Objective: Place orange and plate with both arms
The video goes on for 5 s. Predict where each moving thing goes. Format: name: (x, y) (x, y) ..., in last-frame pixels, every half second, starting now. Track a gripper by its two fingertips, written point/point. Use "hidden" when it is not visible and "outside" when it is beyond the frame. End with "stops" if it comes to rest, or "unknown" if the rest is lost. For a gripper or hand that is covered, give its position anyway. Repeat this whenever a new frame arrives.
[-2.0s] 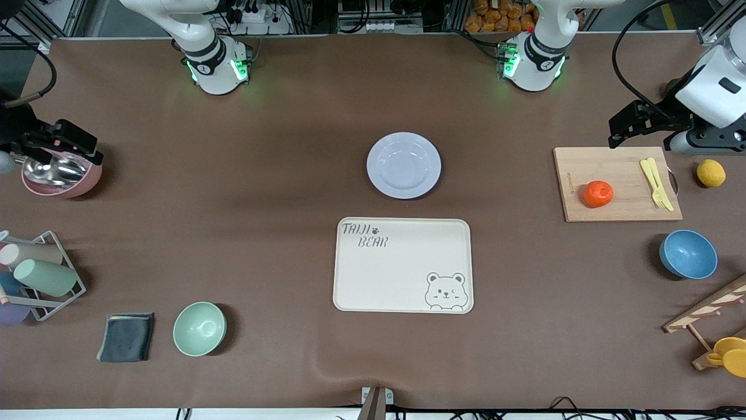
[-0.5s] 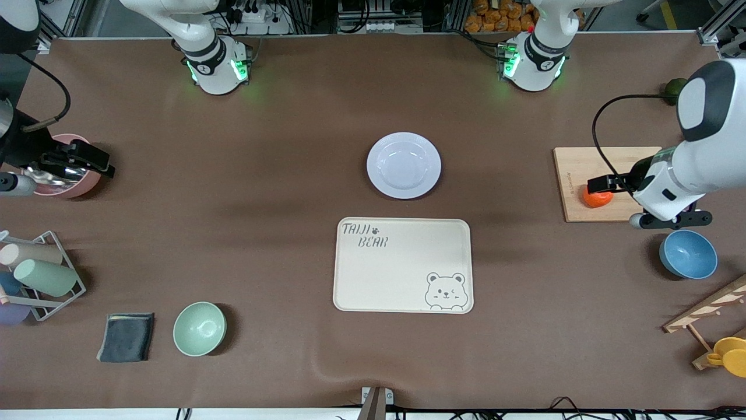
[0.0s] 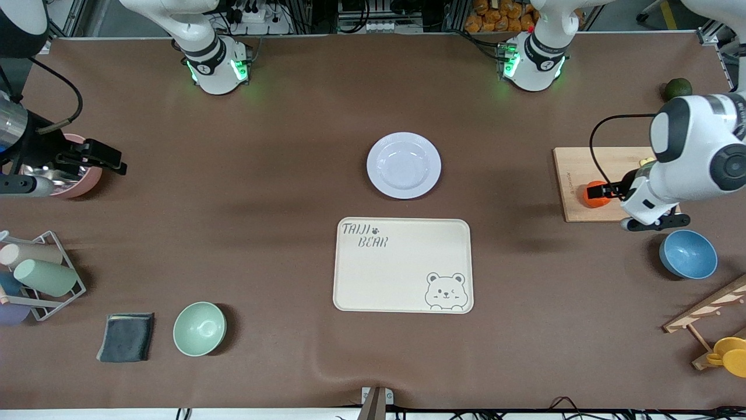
orange: (597, 194) (597, 194) (597, 194) (597, 194) (599, 195) (589, 194) (578, 190) hidden hidden hidden hidden
robot's left gripper: (593, 195)/(628, 190) (599, 194)/(632, 194) (588, 193)/(619, 193) (582, 196)/(613, 197) (588, 196)/(611, 197) (590, 197)/(616, 199) (521, 189)/(548, 186) (426, 173)/(449, 165) (394, 170)/(416, 162) (389, 173)/(410, 165) (389, 172)/(409, 164)
robot's right gripper: (80, 171)/(123, 170) (115, 169)/(150, 168) (161, 169)/(191, 169) (187, 170)/(208, 173) (214, 175)/(229, 179) (233, 177)/(243, 178) (264, 173)/(273, 171) (291, 170)/(302, 167) (301, 172)/(312, 166) (319, 172)/(330, 165) (320, 171)/(331, 165)

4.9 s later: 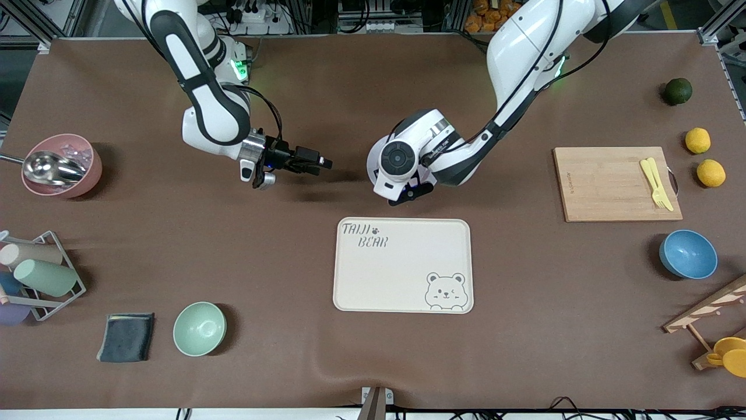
orange: hidden hidden (399, 166) (399, 166) (399, 166) (399, 166) (400, 166) (404, 173) (405, 193) (404, 217) (402, 242)
white plate: (403, 166) (403, 166) (403, 166) (403, 166) (403, 166) (403, 166) (405, 166) (408, 167) (407, 183) (405, 206) (403, 228)
robot's left gripper: (390, 172)/(410, 164) (386, 174)/(413, 163) (397, 180)/(427, 167) (442, 186)/(476, 173) (511, 197)/(549, 187) (537, 197)/(576, 191) (583, 183)/(626, 181) (606, 157)/(652, 154) (617, 139)/(665, 140) (626, 135)/(676, 135) (630, 133)/(680, 133)
robot's right gripper: (320, 171)/(331, 165) (320, 173)/(331, 167) (333, 170)/(344, 164) (347, 168)/(360, 163) (361, 169)/(372, 165) (370, 171)/(380, 168) (373, 172)/(378, 171) (378, 172)/(380, 171) (384, 170)/(385, 170) (388, 174)/(388, 174) (370, 220)/(370, 220)

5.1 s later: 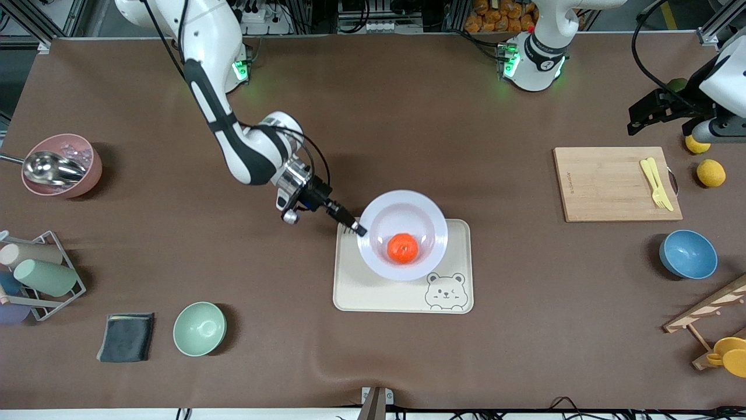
orange: (402, 249) (404, 269) stops
white plate: (402, 234) (404, 256) (403, 260) stops
robot's right gripper: (365, 235)/(366, 235) (371, 256)/(371, 256) (369, 259)/(370, 259) (360, 262)/(364, 263) (349, 264)/(355, 266) (332, 273)/(339, 277) (284, 279)/(290, 286) (204, 268)/(212, 274) (148, 252)/(177, 257) (91, 198)/(131, 202) (91, 171)/(133, 175)

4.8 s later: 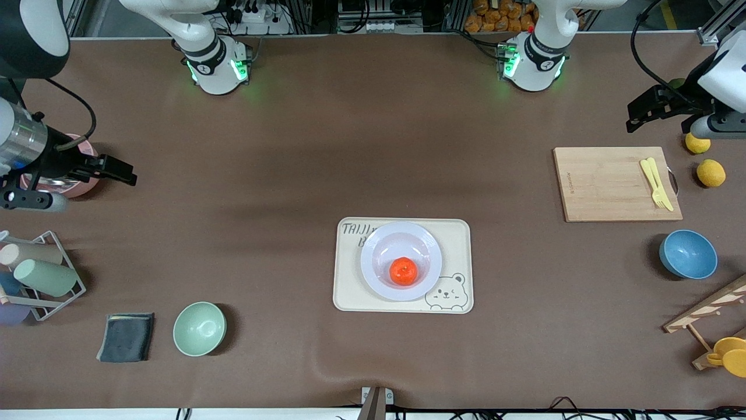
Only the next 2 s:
robot's right gripper: (90, 177)/(133, 181) (81, 162)/(124, 166) (67, 163)/(110, 168) stops

